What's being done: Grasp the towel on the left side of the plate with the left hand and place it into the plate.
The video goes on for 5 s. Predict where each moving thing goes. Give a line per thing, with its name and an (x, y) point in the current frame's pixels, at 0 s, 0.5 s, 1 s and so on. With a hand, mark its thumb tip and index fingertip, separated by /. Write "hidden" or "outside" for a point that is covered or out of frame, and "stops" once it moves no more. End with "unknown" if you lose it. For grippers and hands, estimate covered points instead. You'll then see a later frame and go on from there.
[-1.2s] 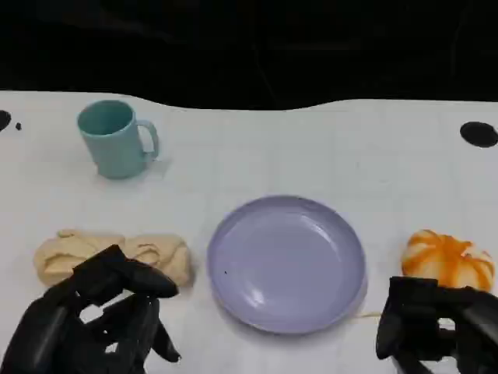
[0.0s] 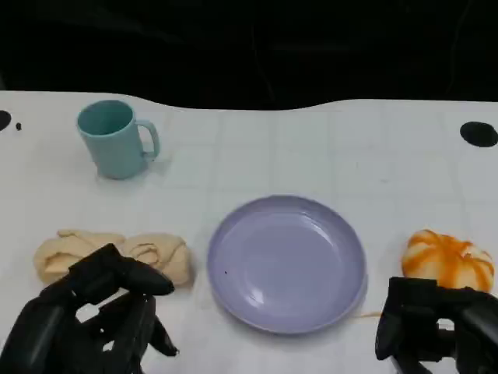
rolled beige towel: (113, 260) (113, 260) (113, 260) (113, 260) (111, 262) (105, 260) (139, 225) (245, 221) (264, 238) (273, 256) (273, 256)
left black robot hand: (177, 353)/(173, 288) (157, 327)/(161, 242) (138, 305)/(150, 207) (127, 299)/(148, 220) (115, 294)/(144, 233) (112, 286)/(138, 237) (161, 251)/(172, 191) (260, 254)/(284, 189) (266, 266)/(300, 186) (257, 273)/(301, 182) (236, 254)/(277, 176)
right black robot hand: (410, 372)/(381, 357) (409, 372)/(379, 358) (408, 372)/(378, 359) (408, 372)/(378, 363) stops

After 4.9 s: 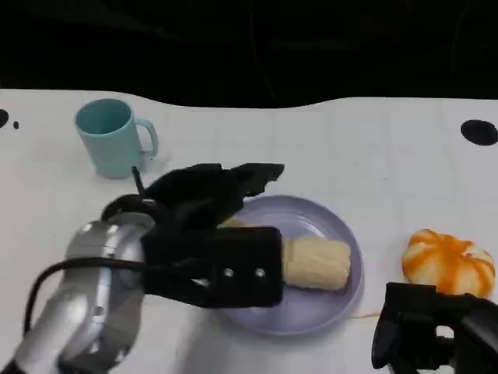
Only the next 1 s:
left black robot hand: (238, 253)/(282, 168) (226, 258)/(257, 211) (186, 329)/(196, 259)

